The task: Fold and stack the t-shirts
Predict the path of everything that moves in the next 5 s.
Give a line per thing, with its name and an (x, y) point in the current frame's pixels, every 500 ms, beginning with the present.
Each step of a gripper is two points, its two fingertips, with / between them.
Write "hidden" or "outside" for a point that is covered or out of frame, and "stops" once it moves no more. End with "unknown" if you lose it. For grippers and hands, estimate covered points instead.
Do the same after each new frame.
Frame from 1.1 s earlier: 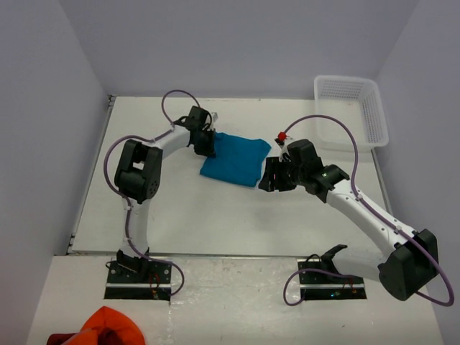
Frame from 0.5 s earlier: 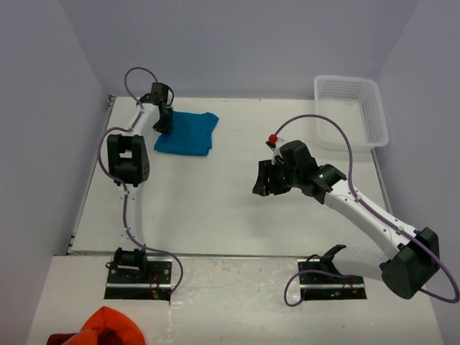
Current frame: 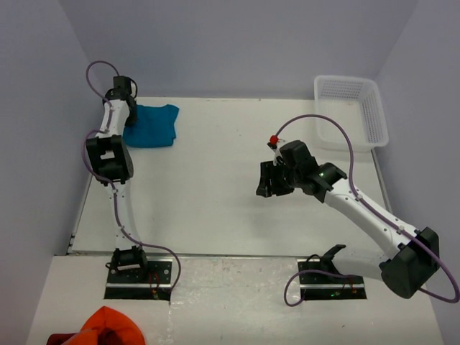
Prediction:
blue folded t-shirt: (150, 126) (149, 123) (142, 120) (139, 119) (136, 119) (136, 119) (136, 119) (135, 119) (134, 119) stops
robot's left gripper: (129, 126)/(129, 126) (127, 121)/(127, 121) (120, 118)/(120, 118) (117, 119)/(118, 119) (97, 113)/(114, 109) (141, 103)/(141, 103) (170, 113)/(170, 113) (172, 126)/(172, 126) (162, 131)/(162, 131) (154, 132)/(154, 132) (174, 133)/(176, 132)
robot's right gripper: (257, 192)/(269, 190) (263, 190)/(275, 188) (266, 191)/(278, 189) (267, 192)/(279, 191) (268, 199)/(280, 197) (268, 198)/(280, 197) (270, 201)/(281, 200) (270, 202)/(282, 201) (269, 201)/(281, 200) stops

